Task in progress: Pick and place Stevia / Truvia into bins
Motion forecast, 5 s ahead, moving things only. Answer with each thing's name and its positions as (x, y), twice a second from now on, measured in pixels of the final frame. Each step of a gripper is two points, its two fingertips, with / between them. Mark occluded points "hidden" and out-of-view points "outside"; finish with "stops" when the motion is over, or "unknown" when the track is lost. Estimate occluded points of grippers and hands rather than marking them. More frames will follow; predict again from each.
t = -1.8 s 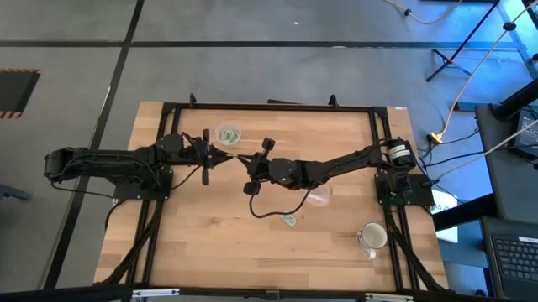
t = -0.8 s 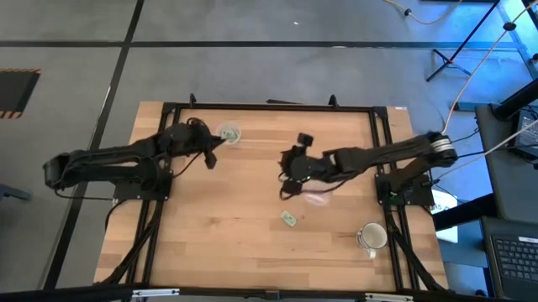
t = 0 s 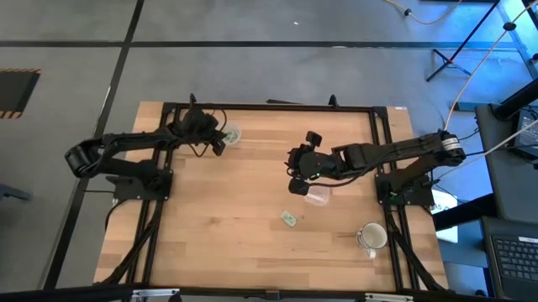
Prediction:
robot's left gripper: (226, 135)/(226, 135) (231, 132)/(231, 133) (223, 130)/(225, 132) (228, 130)/(229, 133) (238, 172)/(237, 176) (239, 185)/(238, 188) stops
robot's right gripper: (285, 163)/(288, 154) (286, 163)/(289, 155) (288, 164)/(291, 155) (288, 181)/(288, 172) (290, 199)/(290, 190) (288, 212)/(287, 204) (286, 215)/(285, 207) (286, 218)/(285, 210) (286, 215)/(285, 211) (285, 212)/(285, 212) (284, 211)/(284, 211)

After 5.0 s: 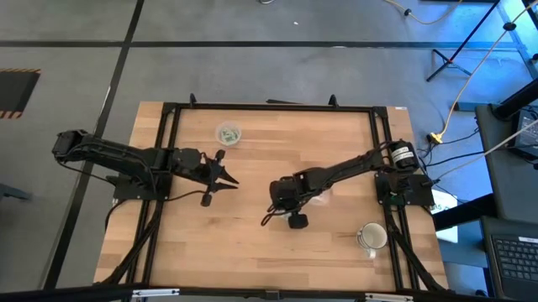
robot's left gripper: (239, 184)/(238, 187) (246, 181)/(245, 185) (248, 174)/(247, 182) stops
robot's right gripper: (284, 210)/(284, 210) (268, 183)/(268, 183) (275, 190)/(275, 190) (289, 213)/(289, 207) (284, 218)/(282, 206) (285, 218)/(285, 207) (286, 221)/(287, 209) stops

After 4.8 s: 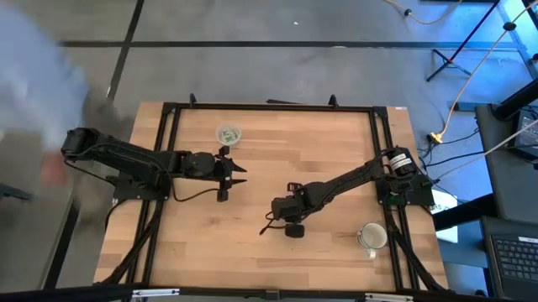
green and white sweetener packet: hidden hidden hidden hidden (268, 201) (268, 201) (267, 199) (267, 195) (244, 148) (232, 137) (230, 136)
robot's left gripper: (247, 172)/(247, 180) (245, 176)/(244, 184) (256, 195)/(253, 201) (264, 192)/(262, 196) (266, 196)/(264, 200) (267, 198)/(264, 201) (266, 200)/(265, 201) (265, 200)/(265, 200) (249, 149)/(249, 149) (228, 129)/(228, 129) (227, 130)/(227, 131)
robot's right gripper: (286, 217)/(287, 211) (285, 213)/(285, 207) (276, 204)/(276, 198) (271, 205)/(271, 199) (268, 205)/(268, 198) (268, 205)/(268, 198) (268, 205)/(268, 198) (272, 209)/(271, 202) (291, 199)/(291, 189) (302, 190)/(302, 180) (303, 191)/(303, 181)

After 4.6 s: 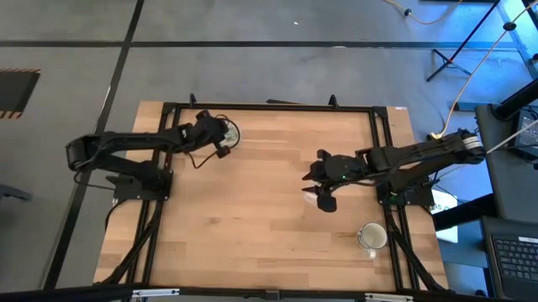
robot's left gripper: (227, 129)/(227, 129) (226, 130)/(227, 132) (223, 122)/(227, 128) (214, 130)/(216, 137) (198, 132)/(201, 139) (203, 135)/(206, 141) stops
robot's right gripper: (303, 190)/(303, 181) (303, 191)/(303, 181) (305, 188)/(305, 178) (317, 181)/(316, 171) (333, 178)/(331, 168) (340, 178)/(338, 169) stops

